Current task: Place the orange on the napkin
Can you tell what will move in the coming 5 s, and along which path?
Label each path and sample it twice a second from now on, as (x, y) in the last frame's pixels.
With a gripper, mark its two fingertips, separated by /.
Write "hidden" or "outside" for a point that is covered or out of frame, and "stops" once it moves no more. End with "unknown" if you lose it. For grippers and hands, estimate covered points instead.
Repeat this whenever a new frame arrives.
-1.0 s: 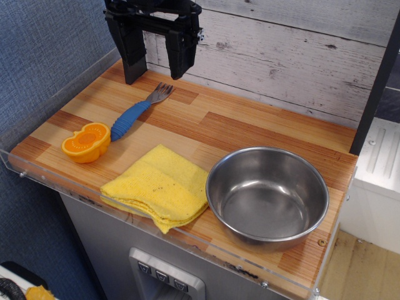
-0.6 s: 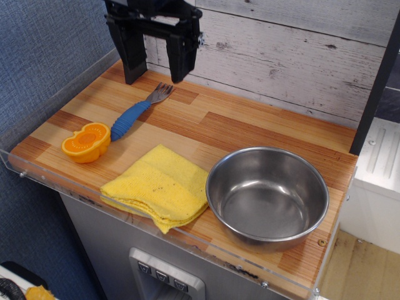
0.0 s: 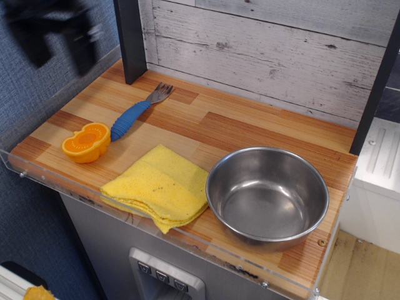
orange toy fruit half: (87, 142) (87, 142) (87, 142) (87, 143) (88, 143) (87, 143) (76, 139) (70, 131) (93, 142) (127, 164) (142, 178)
black robot gripper: (39, 64)/(84, 73) (35, 103)/(76, 114) (41, 131)/(79, 141) (59, 132)/(96, 144) (76, 137)/(114, 150) (78, 140)/(110, 151) (68, 135)/(99, 146) (63, 128)/(96, 139) (86, 139)/(120, 152) (121, 163)/(152, 175) (137, 176)/(167, 190)

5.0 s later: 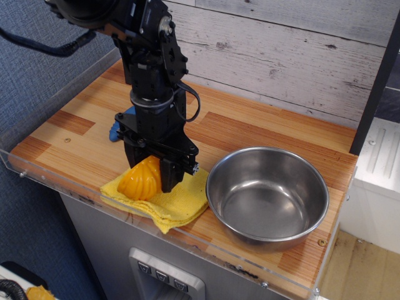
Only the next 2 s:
orange toy fruit half: (142, 178) (148, 183) stops
black robot gripper: (137, 176)/(167, 190) (139, 173)/(172, 191) (133, 166)/(169, 186) (63, 124)/(110, 131) (98, 112)/(139, 122)

